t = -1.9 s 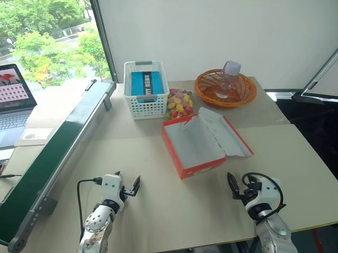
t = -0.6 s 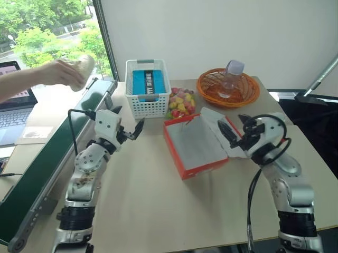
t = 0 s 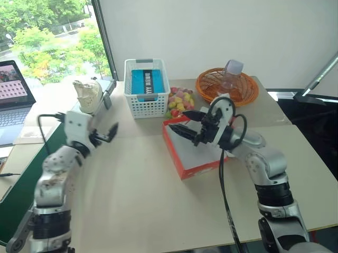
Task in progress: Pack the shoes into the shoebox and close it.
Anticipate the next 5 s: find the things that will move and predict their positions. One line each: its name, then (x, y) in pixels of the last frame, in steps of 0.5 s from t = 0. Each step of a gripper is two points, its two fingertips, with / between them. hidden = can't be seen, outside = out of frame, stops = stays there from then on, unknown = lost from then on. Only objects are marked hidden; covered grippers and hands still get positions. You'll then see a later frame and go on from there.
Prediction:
cream clog shoe: (89, 97) (76, 114) (67, 127) (62, 131) (105, 106) (161, 78) (176, 82) (187, 79) (191, 84) (191, 83) (197, 104)
left gripper: (93, 116)/(118, 123) (59, 125)/(88, 132) (49, 134)/(78, 142) (56, 138)/(73, 142) (99, 116)/(112, 120) (153, 92)/(165, 96) (167, 95)/(178, 100) (175, 93)/(187, 98) (180, 99)/(191, 104) (158, 91)/(180, 99) (155, 99)/(176, 109)
right gripper: (168, 125)/(183, 112) (164, 126)/(178, 113) (167, 125)/(181, 113) (169, 124)/(183, 113) (179, 93)/(189, 92) (193, 55)/(199, 65) (194, 64)/(199, 74) (192, 80)/(198, 87) (191, 76)/(197, 84) (193, 75)/(198, 83) (197, 98)/(201, 100)

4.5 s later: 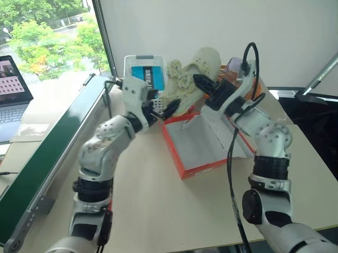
cream clog shoe: (191, 83) (197, 104) (202, 126) (206, 143) stops
cream clog shoe: hidden hidden hidden hidden hidden (87, 74) (84, 88) (72, 105) (57, 124) (57, 130) (74, 107)
left gripper: (158, 91)/(180, 99) (155, 99)/(176, 109) (152, 107)/(171, 119) (149, 114)/(168, 127) (131, 115)/(152, 125) (114, 116)/(136, 122) (74, 129)/(103, 133) (44, 127)/(73, 125) (38, 125)/(65, 127) (48, 127)/(64, 128) (66, 105)/(77, 106)
right gripper: (193, 75)/(198, 83) (197, 98)/(201, 100) (201, 120)/(204, 118) (200, 139)/(204, 128) (186, 137)/(192, 124) (172, 135)/(180, 120) (148, 145)/(155, 127) (143, 145)/(150, 127) (144, 143)/(152, 125) (147, 140)/(156, 123) (147, 137)/(157, 120)

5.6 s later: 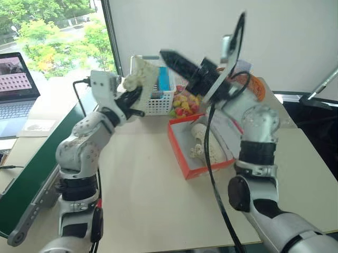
cream clog shoe: (142, 85) (158, 80) (171, 80) (181, 79) (182, 82) (189, 84) (191, 109) (193, 134) (193, 145) (191, 145) (189, 145)
left gripper: (133, 85)/(142, 86) (149, 80)/(158, 82) (163, 80)/(171, 82) (173, 77)/(182, 80) (168, 80)/(183, 81) (145, 101)/(163, 114) (147, 107)/(165, 121) (150, 113)/(167, 127) (153, 115)/(169, 130) (156, 114)/(173, 129) (160, 113)/(177, 128)
right gripper: (160, 51)/(166, 60) (173, 51)/(178, 61) (178, 58)/(183, 67) (181, 65)/(185, 72) (183, 70)/(187, 76) (192, 71)/(196, 76) (191, 97)/(195, 99) (190, 124)/(194, 121) (189, 133)/(193, 128) (185, 129)/(189, 125) (181, 126)/(185, 123)

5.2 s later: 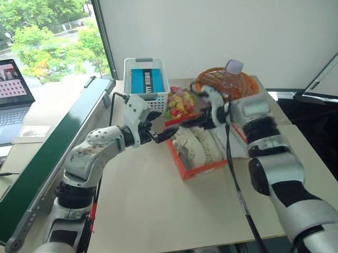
red shoebox with hinged lid: (206, 143) (206, 143) (206, 143) (206, 143) (209, 142) (214, 137) (213, 129) (206, 136) (199, 142) (196, 146) (197, 146)
left gripper: (162, 113)/(179, 128) (168, 120)/(181, 137) (175, 127)/(182, 148) (170, 128)/(175, 150) (161, 127)/(166, 150) (155, 130)/(160, 153) (153, 132)/(158, 155) (152, 130)/(159, 152) (151, 129)/(159, 150) (152, 128)/(161, 149) (153, 130)/(163, 150)
right gripper: (179, 124)/(184, 122) (204, 136)/(209, 134) (234, 166)/(239, 166) (238, 168)/(243, 168) (245, 160)/(249, 159) (258, 137)/(262, 135) (248, 106)/(252, 105) (218, 120)/(222, 118) (187, 134)/(192, 131) (179, 138)/(184, 135) (203, 136)/(212, 128)

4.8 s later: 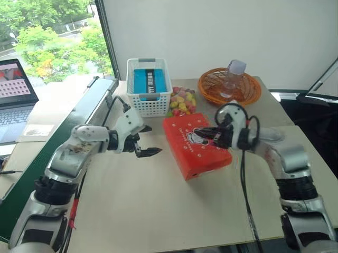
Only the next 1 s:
left gripper: (153, 129)/(163, 150) (154, 131)/(164, 151) (132, 138)/(150, 148)
right gripper: (193, 132)/(200, 129) (217, 141)/(230, 126) (266, 151)/(289, 153)

